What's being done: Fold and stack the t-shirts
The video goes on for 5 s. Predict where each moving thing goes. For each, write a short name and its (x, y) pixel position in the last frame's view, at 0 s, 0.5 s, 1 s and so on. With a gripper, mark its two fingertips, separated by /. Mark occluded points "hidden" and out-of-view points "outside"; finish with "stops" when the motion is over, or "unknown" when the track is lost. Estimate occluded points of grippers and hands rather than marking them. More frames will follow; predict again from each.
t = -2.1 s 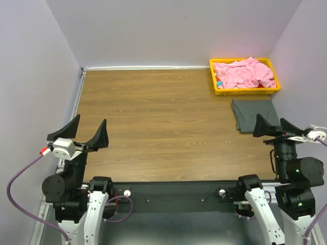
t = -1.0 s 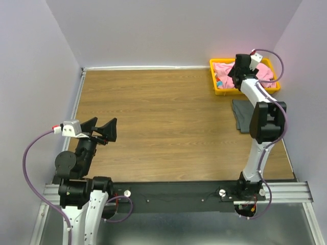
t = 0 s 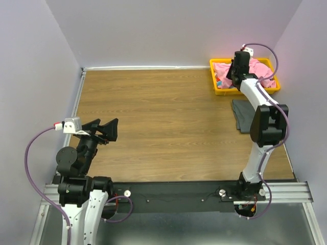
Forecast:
pink t-shirt: (244, 73) (203, 94) (160, 122) (160, 123) (162, 123) (163, 124) (163, 124) (164, 122) (169, 120) (165, 122) (166, 121)
robot's left gripper: (100, 118)/(116, 118) (99, 119)/(114, 118) (105, 121)/(119, 117) (112, 128)/(125, 122) (115, 133)/(127, 126) (115, 131)/(128, 126) (120, 131)/(131, 126) (124, 125)/(124, 125) (112, 116)/(125, 116) (122, 120)/(132, 117) (123, 124)/(134, 121)
robot's right gripper: (231, 74)/(231, 74) (152, 111)/(153, 110) (176, 118)/(187, 116) (195, 125)/(203, 126) (208, 135)/(216, 138) (210, 127)/(218, 131) (205, 133)/(212, 136) (205, 139)/(213, 142) stops

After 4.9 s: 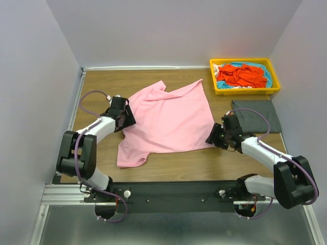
robot's left gripper: (122, 126)/(133, 122) (131, 109)/(131, 109) (100, 98)/(114, 95) (116, 124)/(129, 121) (123, 135)/(130, 132) (122, 139)/(129, 136) (125, 137)/(125, 137) (124, 134)/(124, 134) stops
robot's right gripper: (207, 141)/(215, 144) (207, 142)/(215, 145) (207, 142)/(215, 145) (206, 140)/(214, 143) (206, 137)/(215, 140) (206, 137)/(215, 140) (207, 137)/(215, 140) (216, 133)/(225, 136) (216, 142)/(224, 147) (216, 142)/(222, 146) (214, 142)/(220, 145)

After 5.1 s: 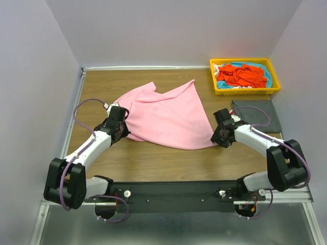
pink t-shirt: (165, 116) (165, 116) (165, 115) (153, 79) (145, 67) (147, 97) (159, 135) (162, 143) (163, 143) (163, 145) (163, 149)
robot's left gripper: (125, 132)/(125, 132) (126, 131)/(126, 131) (123, 127)/(123, 127) (75, 42)/(75, 42) (34, 23)/(34, 23) (25, 22)/(25, 22) (109, 78)/(109, 78) (119, 85)/(119, 85) (118, 92)/(118, 92) (115, 107)/(115, 107) (117, 126)/(117, 126)
robot's right gripper: (213, 142)/(219, 145) (214, 144)/(218, 146) (216, 142)/(216, 142) (222, 62)/(222, 62) (252, 42)/(252, 42) (253, 56)/(253, 56) (216, 94)/(216, 94) (212, 101)/(212, 101) (213, 100)/(213, 100) (216, 105)/(216, 105) (218, 117)/(218, 117)

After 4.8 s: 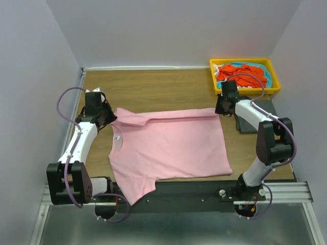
robot's left gripper: (116, 117)/(116, 117) (120, 133)/(120, 133) (124, 134)/(124, 134) (129, 144)/(129, 144) (127, 147)/(131, 142) (110, 130)/(118, 123) (110, 128)/(117, 123) (110, 125)/(117, 121) (110, 126)/(117, 121) (110, 126)/(117, 122) (112, 119)/(116, 117)
robot's right gripper: (218, 112)/(218, 112) (218, 119)/(218, 119) (218, 120)/(218, 120) (218, 120)/(218, 120) (218, 120)/(222, 121) (220, 112)/(225, 114) (226, 124)/(226, 124) (220, 111)/(221, 112) (219, 123)/(220, 124) (218, 112)/(219, 113) (215, 110)/(217, 111)

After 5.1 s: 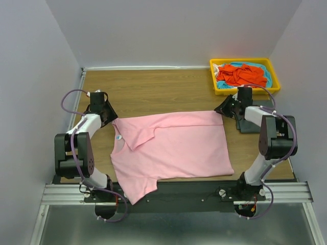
pink t-shirt: (166, 150) (166, 150) (164, 149) (164, 139) (163, 133) (163, 133) (164, 131) (167, 124) stops
robot's left gripper: (112, 118)/(116, 116) (115, 120)/(115, 120) (110, 119)/(110, 119) (112, 107)/(112, 107) (112, 96)/(119, 93) (123, 129)/(129, 127) (125, 130)/(130, 128) (123, 125)/(128, 123) (116, 139)/(122, 135) (117, 147)/(122, 144) (116, 148)/(121, 146)
robot's right gripper: (215, 110)/(216, 111) (214, 114)/(215, 115) (215, 113)/(216, 114) (214, 105)/(215, 106) (216, 98)/(218, 99) (216, 125)/(219, 126) (217, 124)/(220, 125) (219, 120)/(222, 122) (223, 126)/(228, 128) (224, 129)/(228, 132) (221, 132)/(226, 134)

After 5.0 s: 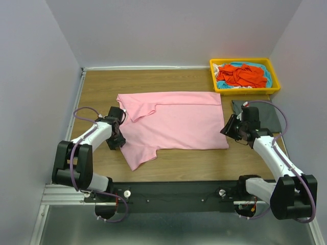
robot's left gripper: (116, 148)/(121, 146) (118, 147)/(123, 145) (122, 147)/(124, 146) (123, 143)/(123, 143) (124, 140)/(124, 140) stops
robot's right gripper: (222, 131)/(226, 133) (221, 132)/(226, 135) (221, 132)/(226, 134) (222, 138)/(226, 141) (222, 140)/(231, 147) (226, 139)/(228, 141) (223, 146)/(224, 147) (228, 140)/(233, 143) (228, 143)/(233, 146) (226, 146)/(231, 150) (229, 147)/(229, 147)

